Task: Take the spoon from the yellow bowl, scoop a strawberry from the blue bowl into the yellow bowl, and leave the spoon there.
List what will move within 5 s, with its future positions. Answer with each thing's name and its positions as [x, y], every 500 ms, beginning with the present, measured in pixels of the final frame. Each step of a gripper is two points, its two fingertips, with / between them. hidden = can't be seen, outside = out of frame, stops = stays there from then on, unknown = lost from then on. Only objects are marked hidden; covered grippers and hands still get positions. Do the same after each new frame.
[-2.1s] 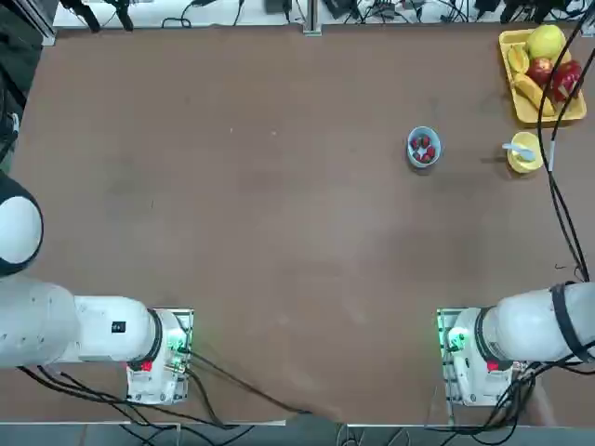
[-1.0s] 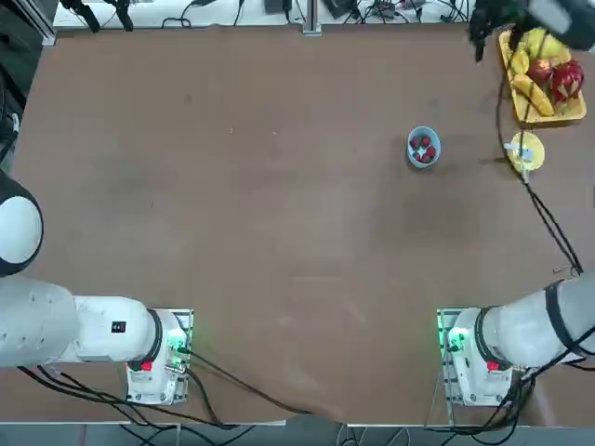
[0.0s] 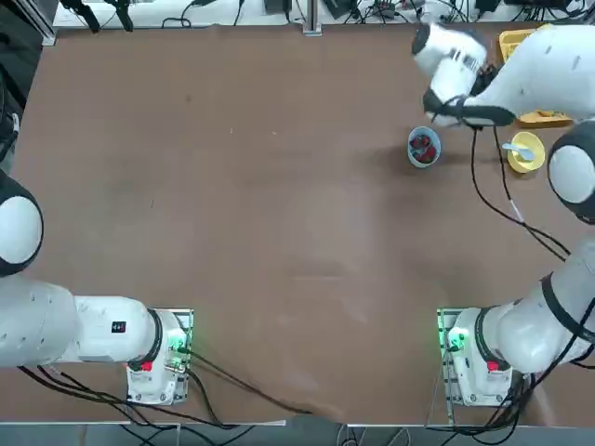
right gripper: [485, 113]/[508, 93] [491, 136]/[508, 113] [494, 147]/[506, 125] [497, 153]/[508, 131] [500, 156]/[509, 134] [501, 158]/[509, 136] [502, 158]/[509, 136] [502, 157]/[509, 137] [504, 152]/[508, 141] stops

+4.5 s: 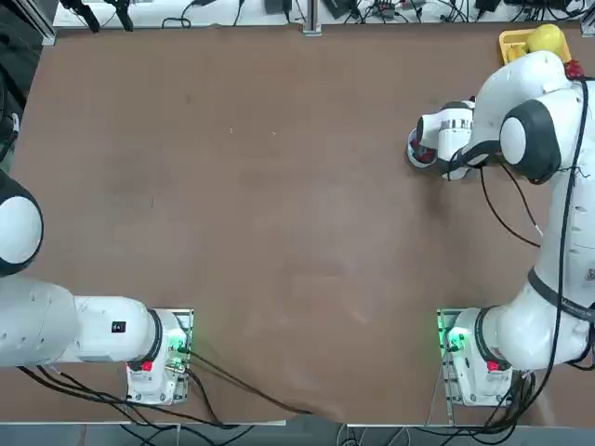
light blue spoon: hidden hidden hidden hidden hidden hidden hidden [474, 121] [437, 116] [428, 118] [426, 122]
right gripper: [505, 149]/[507, 144] [505, 149]/[507, 144] [505, 148]/[507, 143] [505, 147]/[507, 142] [505, 144]/[507, 140] [505, 134]/[508, 130] [501, 114]/[504, 111] [467, 105]/[471, 104] [438, 100]/[444, 100] [434, 102]/[441, 104] [435, 107]/[443, 110]

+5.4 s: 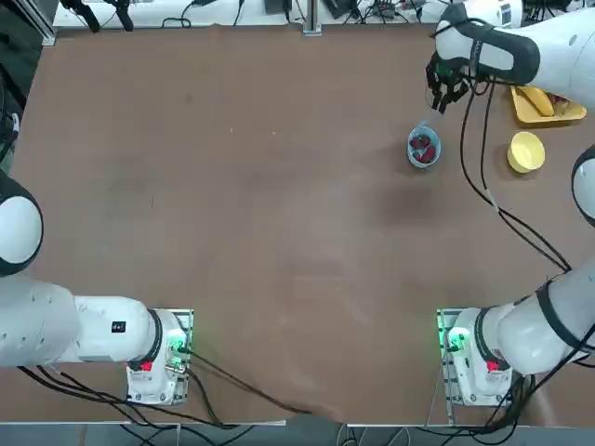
light blue spoon: [426, 125] [424, 132] [424, 132] [424, 133] [423, 137] [422, 140] [421, 144] stops
right gripper: [435, 110]/[443, 113] [430, 117]/[437, 122] [430, 117]/[437, 122] [431, 118]/[437, 123] [430, 122]/[436, 127] [428, 127]/[434, 132] [426, 134]/[432, 138] [424, 138]/[430, 141] [421, 138]/[428, 140] [419, 136]/[425, 137] [416, 135]/[423, 135]

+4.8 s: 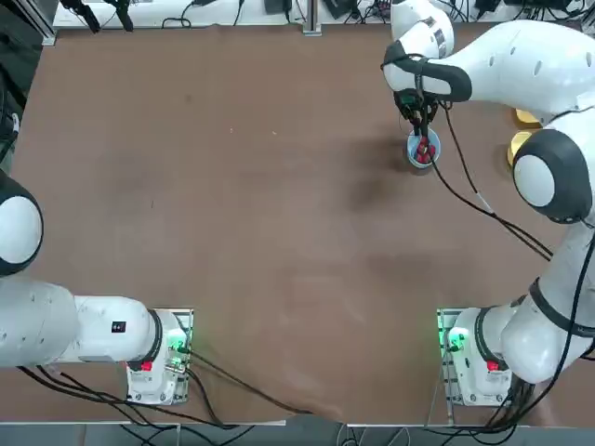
right gripper: [417, 135]/[424, 136] [415, 135]/[421, 135] [413, 135]/[419, 134] [410, 136]/[417, 134] [408, 138]/[414, 135] [406, 140]/[412, 137] [405, 141]/[410, 137] stops

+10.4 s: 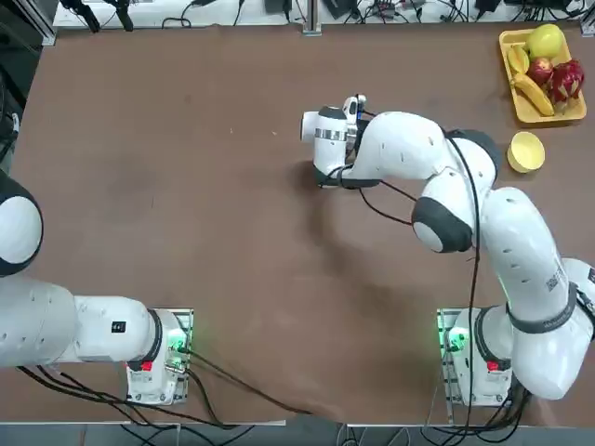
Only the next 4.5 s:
red strawberry: hidden hidden hidden [456, 123] [470, 117] hidden hidden hidden hidden hidden
right gripper: [405, 148]/[406, 142] [408, 143]/[409, 137] [419, 132]/[420, 126] [435, 120]/[437, 114] [453, 113]/[455, 107] [475, 112]/[477, 107] [490, 118]/[493, 114] [499, 125]/[502, 121] [505, 132]/[509, 128] [509, 135]/[512, 131]

